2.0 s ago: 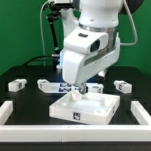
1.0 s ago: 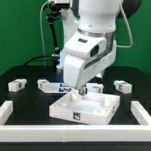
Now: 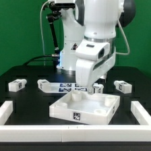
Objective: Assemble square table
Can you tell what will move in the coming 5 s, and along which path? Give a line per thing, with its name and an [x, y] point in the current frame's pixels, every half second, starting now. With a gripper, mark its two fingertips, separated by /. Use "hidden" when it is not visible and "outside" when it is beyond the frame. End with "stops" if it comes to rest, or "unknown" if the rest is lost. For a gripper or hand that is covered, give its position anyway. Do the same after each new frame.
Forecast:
white square tabletop: [86, 107] [86, 107] [85, 107] [85, 107] [87, 108] [95, 111] [100, 113] [107, 114] [109, 115] stops
gripper: [93, 93]/[102, 85] [97, 103]/[105, 95] [100, 100]/[103, 98] [101, 100]/[102, 99] [103, 101]/[104, 100] [111, 104]/[111, 103] [108, 104]/[108, 103] [114, 107]/[114, 106] [114, 108]/[113, 104] [115, 111]/[113, 101] [114, 110]/[113, 100]

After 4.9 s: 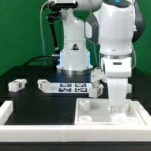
white table leg: [123, 87] [123, 87] [123, 87] [123, 87] [123, 87] [123, 87] [123, 87] [123, 87] [122, 87] [121, 87] [119, 80]
gripper: [115, 111]/[113, 101] [113, 85]/[118, 79] [113, 81]/[125, 77] [127, 79]/[142, 76] [130, 79]/[144, 76] [122, 83]/[136, 79] [124, 84]/[138, 82] [121, 88]/[135, 85] [118, 89]/[131, 86] [122, 88]/[128, 87] [122, 87]/[128, 86]

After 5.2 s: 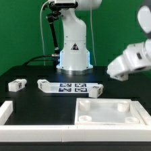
white table leg: [118, 75] [117, 67] [116, 64] [115, 60] [116, 59] [117, 63] [137, 67] [129, 77] [123, 84] [127, 90] [134, 97]
gripper: [121, 75]/[127, 74] [121, 67]/[127, 66] [115, 53]/[121, 52] [117, 57]/[123, 56] [114, 50]/[121, 50] [114, 53]/[121, 52] [134, 57]/[144, 55] [122, 64]/[132, 63] [117, 74]/[128, 72] [117, 82]/[128, 81] [129, 86]/[139, 84]

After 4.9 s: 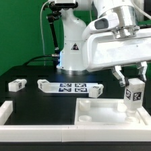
white square tabletop: [109, 115] [108, 115] [108, 115] [107, 115] [106, 115] [105, 115] [105, 115] [105, 115] [106, 115] [108, 114] [110, 114]
white table leg: [134, 96] [133, 101] [134, 104] [133, 105] [132, 105] [132, 105] [132, 105] [132, 105] [133, 105] [134, 106] [134, 106]
gripper: [128, 85]/[139, 83] [127, 90]/[138, 88] [128, 95]/[139, 93] [129, 95]/[140, 93] [125, 95]/[138, 93] [119, 96]/[143, 93] [122, 96]/[147, 91] [123, 98]/[148, 92] [121, 103]/[146, 98] [127, 101]/[139, 100] [130, 101]/[142, 102]

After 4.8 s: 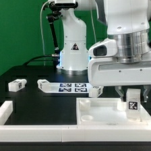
gripper: [129, 101]/[141, 101] [134, 101]/[142, 104] [127, 101]/[143, 104] [121, 102]/[148, 102] [124, 102]/[150, 100] [130, 102]/[143, 101] [133, 100]/[141, 103] [128, 100]/[147, 104] [123, 102]/outside [125, 105]/[146, 103] [128, 104]/[141, 104]

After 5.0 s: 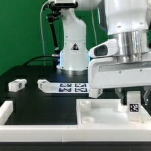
gripper: [128, 104]/[141, 104] [135, 104]/[141, 107] [130, 102]/[145, 108] [123, 104]/[150, 106] [127, 105]/[149, 104] [131, 104]/[144, 105] [134, 103]/[141, 107] [130, 103]/[144, 109] [123, 103]/[150, 108] [123, 106]/outside [131, 106]/[143, 106]

